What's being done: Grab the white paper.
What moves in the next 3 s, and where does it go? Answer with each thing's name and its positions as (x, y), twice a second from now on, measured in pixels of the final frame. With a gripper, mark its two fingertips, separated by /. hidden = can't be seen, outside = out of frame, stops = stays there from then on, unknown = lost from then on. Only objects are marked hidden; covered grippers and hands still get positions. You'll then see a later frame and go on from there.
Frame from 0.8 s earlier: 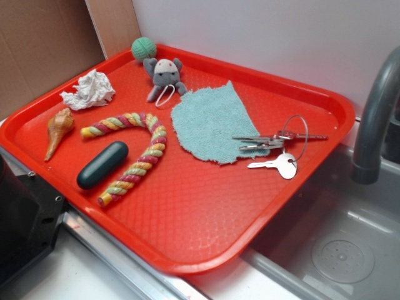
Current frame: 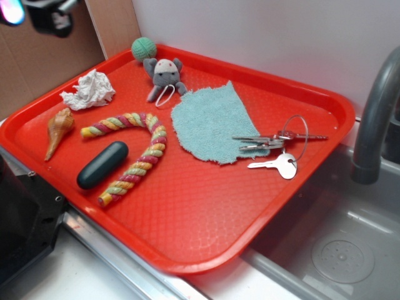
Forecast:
crumpled white paper: (89, 91) (89, 91) (89, 91) (89, 91) (89, 93) (85, 90) (78, 52)
robot's right gripper: (28, 39)/(68, 47) (63, 82)/(106, 75) (63, 82)/(106, 74) (75, 81)/(115, 72) (81, 101)/(115, 96) (90, 98)/(104, 95) (91, 58)/(104, 57)

